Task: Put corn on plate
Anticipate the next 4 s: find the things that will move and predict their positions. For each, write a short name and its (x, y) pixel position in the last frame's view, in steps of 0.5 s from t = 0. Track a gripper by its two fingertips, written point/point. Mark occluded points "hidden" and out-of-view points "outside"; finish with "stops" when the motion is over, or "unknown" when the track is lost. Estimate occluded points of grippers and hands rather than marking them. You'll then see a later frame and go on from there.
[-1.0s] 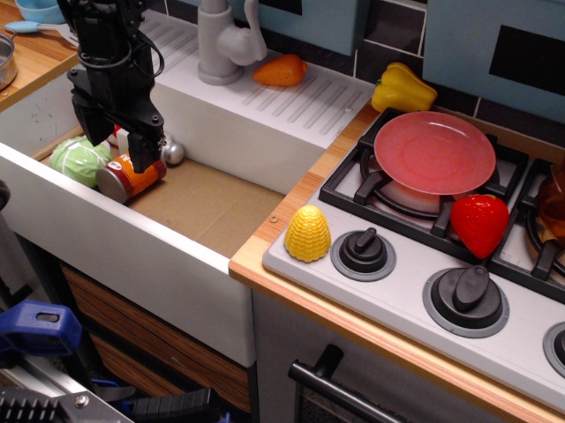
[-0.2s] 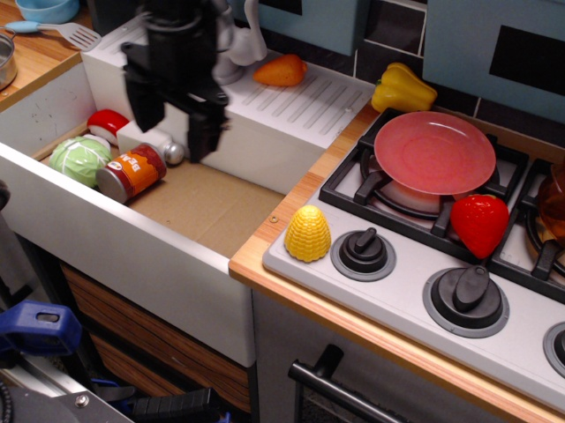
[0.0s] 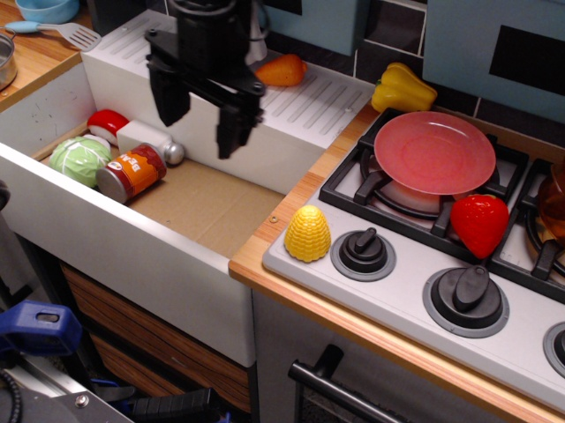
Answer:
yellow toy corn: (308, 234) (308, 234) (308, 234) (308, 234) (308, 234) (307, 232) (305, 207) (379, 125) (430, 115)
black robot gripper: (169, 125)/(224, 159) (228, 160)/(284, 202) (232, 199)/(288, 242) (256, 198)/(312, 239) (283, 217)/(338, 256) (282, 230)/(326, 255) (279, 208)/(324, 231) (350, 127)/(398, 152) (403, 115)/(448, 141)

